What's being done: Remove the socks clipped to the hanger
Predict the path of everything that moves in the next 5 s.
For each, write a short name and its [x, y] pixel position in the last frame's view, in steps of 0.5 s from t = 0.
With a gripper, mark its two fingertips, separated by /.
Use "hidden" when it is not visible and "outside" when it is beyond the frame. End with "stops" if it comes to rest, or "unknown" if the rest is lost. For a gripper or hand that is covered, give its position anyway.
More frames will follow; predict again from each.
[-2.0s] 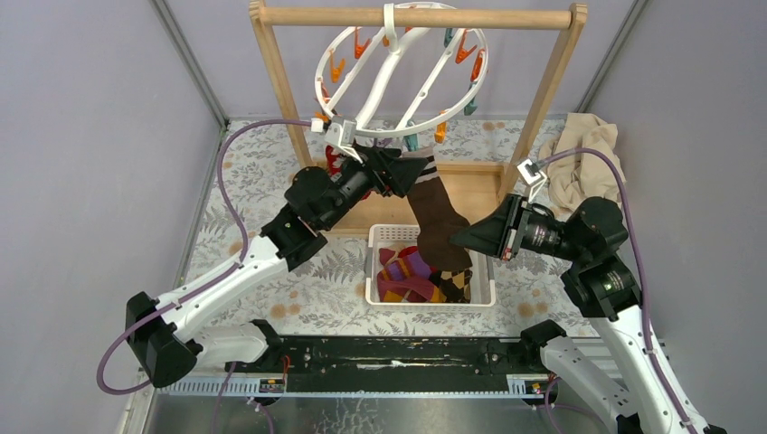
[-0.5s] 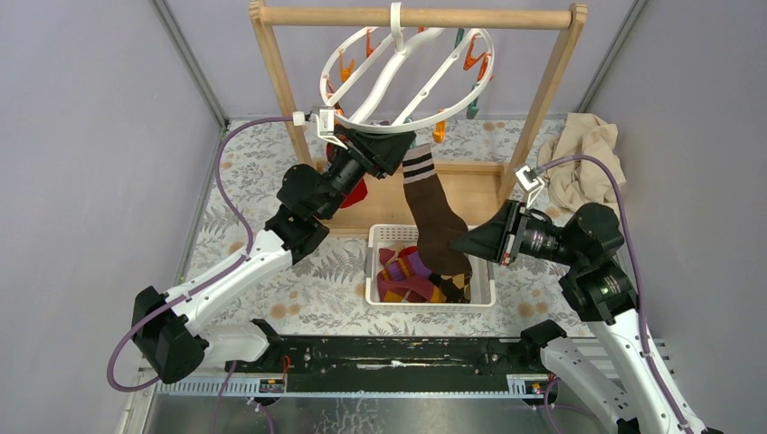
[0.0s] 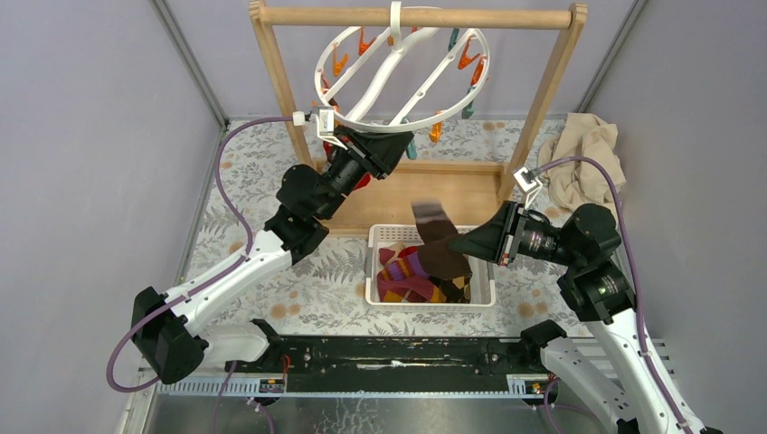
dark brown sock with white stripes: [439, 243] [439, 264] [435, 277] [437, 279] stops
robot's left gripper: [403, 128]/[409, 129] [401, 132]/[415, 135] [403, 152]/[423, 158] [411, 171]/[434, 181] [396, 182]/[421, 194] [376, 183]/[404, 194] [356, 186]/[386, 195] [315, 195]/[351, 193] [310, 187]/[348, 185] [316, 167]/[350, 165] [341, 156]/[341, 156]
robot's right gripper: [449, 241]/[449, 241] [446, 247]/[446, 247] [436, 264]/[436, 264] [448, 270]/[451, 271] [457, 241]/[471, 241] [433, 271]/[444, 269] [429, 284]/[441, 284] [423, 241]/[440, 239] [422, 247]/[438, 245] stops

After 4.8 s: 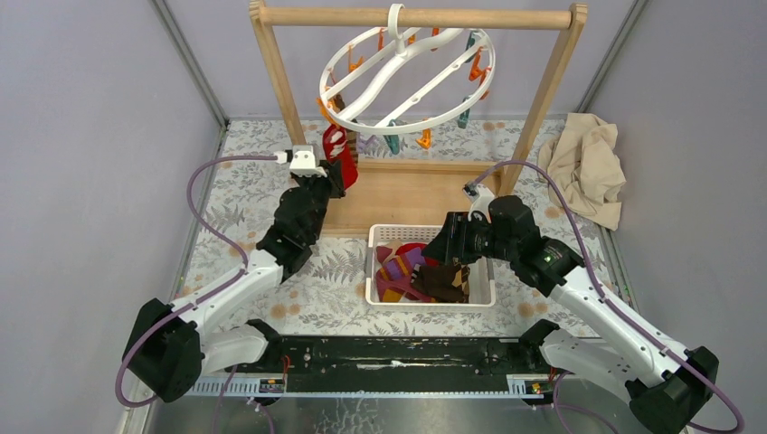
red sock: [340, 157] [349, 158] [355, 169] [362, 173] [365, 176] [367, 176] [368, 177] [369, 178] [369, 180] [368, 184] [369, 187]
tan and brown striped sock: [349, 140] [344, 138] [348, 138] [347, 140] [344, 148] [339, 156] stops
robot's left gripper: [333, 159]/[339, 159] [349, 155]/[349, 155] [354, 165]/[354, 165] [364, 171]/[364, 171] [370, 176]/[370, 176] [374, 177]/[374, 177] [376, 177]/[376, 177] [371, 179]/[376, 177] [350, 174]/[375, 171] [334, 166]/[363, 169] [328, 141]/[355, 150]
robot's right gripper: [422, 251]/[438, 250] [412, 244]/[426, 243] [403, 227]/[410, 233] [396, 207]/[398, 215] [393, 200]/[394, 206] [390, 199]/[390, 204] [383, 198]/[382, 201] [384, 195]/[384, 195] [388, 197]/[388, 197] [386, 203]/[386, 203] [386, 205]/[386, 205]

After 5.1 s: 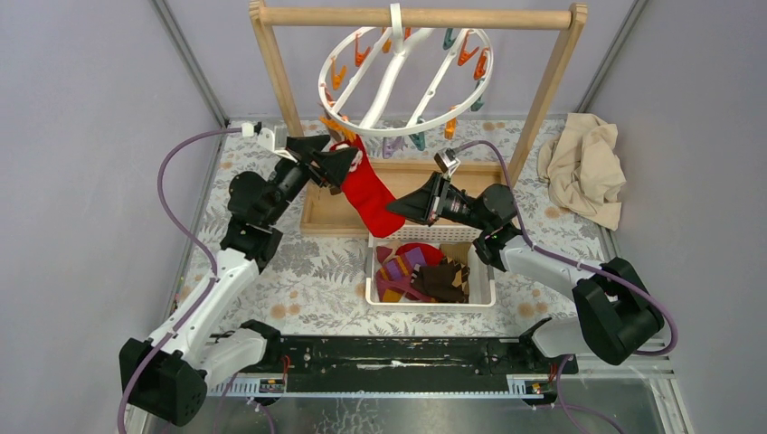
red sock: [369, 188] [370, 190] [370, 191] [369, 190] [372, 199] [385, 224] [405, 250] [419, 264] [422, 265] [427, 268] [431, 270]
robot's left gripper: [332, 136]/[358, 147] [338, 124]/[361, 138] [342, 121]/[364, 134] [353, 122]/[373, 133] [357, 124]/[368, 129] [359, 125]/[366, 129] [349, 125]/[378, 138] [356, 150]/[384, 167] [353, 184]/[379, 199] [346, 203]/[374, 214] [346, 206]/[374, 217]
robot's right gripper: [386, 206]/[386, 206] [385, 206]/[385, 206] [384, 206]/[384, 206] [383, 205]/[383, 205] [384, 205]/[384, 205] [389, 213]/[389, 213] [405, 233]/[405, 233] [422, 259]/[422, 259] [436, 255]/[455, 255] [413, 276]/[430, 267] [425, 285]/[444, 277]

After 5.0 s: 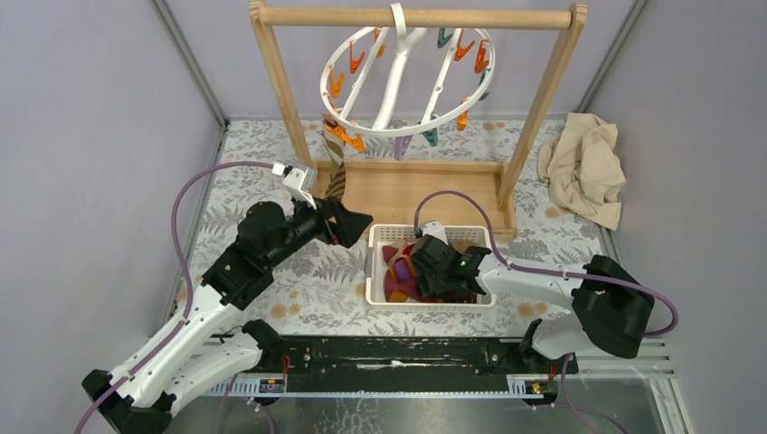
robot's left gripper: [346, 207]/[374, 218] [346, 208]/[373, 219] [345, 209]/[373, 220] [344, 211]/[372, 222] [345, 212]/[373, 222] [345, 213]/[373, 223] [345, 213]/[373, 224] [340, 214]/[369, 222] [322, 212]/[356, 213] [322, 190]/[358, 190] [319, 189]/[355, 189]
robot's right gripper: [425, 284]/[444, 277] [422, 282]/[442, 274] [407, 268]/[429, 259] [409, 280]/[430, 272] [402, 265]/[424, 255] [404, 282]/[425, 274] [407, 279]/[429, 270] [408, 256]/[434, 245] [415, 261]/[442, 250] [417, 266]/[443, 256] [416, 268]/[441, 258]

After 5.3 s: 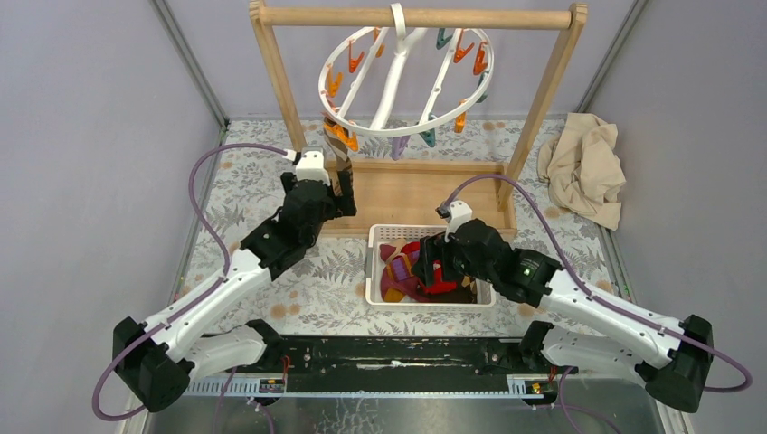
robot's left gripper: [316, 190]/[352, 190] [302, 204]/[339, 203] [309, 210]/[345, 210] [327, 188]/[360, 189] [346, 183]/[351, 183] [346, 184]/[349, 184] [329, 202]/[340, 201] [330, 198]/[362, 199] [329, 189]/[362, 192] [331, 179]/[363, 182] [334, 171]/[363, 172]
robot's right gripper: [413, 269]/[438, 258] [406, 249]/[433, 240] [407, 242]/[434, 235] [411, 248]/[437, 239] [412, 253]/[437, 245] [412, 253]/[437, 244] [413, 252]/[438, 244] [415, 252]/[440, 244] [417, 254]/[443, 246] [417, 256]/[443, 246] [417, 261]/[443, 251]

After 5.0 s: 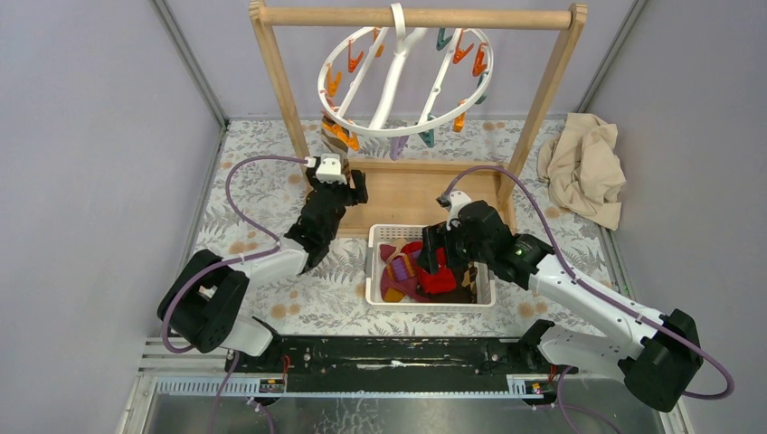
tan and brown striped sock: [340, 159] [350, 163] [339, 166] [328, 171] [341, 179] [356, 187] [384, 184] [417, 179] [420, 182] [409, 191] [403, 195]
robot's left gripper: [335, 171]/[362, 172] [349, 164]/[351, 164] [340, 164]/[340, 164] [331, 182]/[331, 182] [337, 189]/[337, 189] [363, 192]/[363, 192] [402, 189]/[402, 189] [444, 172]/[444, 172] [462, 164]/[462, 164] [428, 184]/[428, 184] [410, 195]/[410, 195]
robot's right gripper: [417, 261]/[443, 251] [418, 261]/[444, 251] [420, 261]/[445, 252] [420, 260]/[444, 252] [419, 260]/[444, 252] [419, 257]/[444, 250] [430, 252]/[457, 245] [442, 254]/[471, 247] [446, 254]/[476, 247] [443, 249]/[472, 242] [421, 247]/[443, 237]

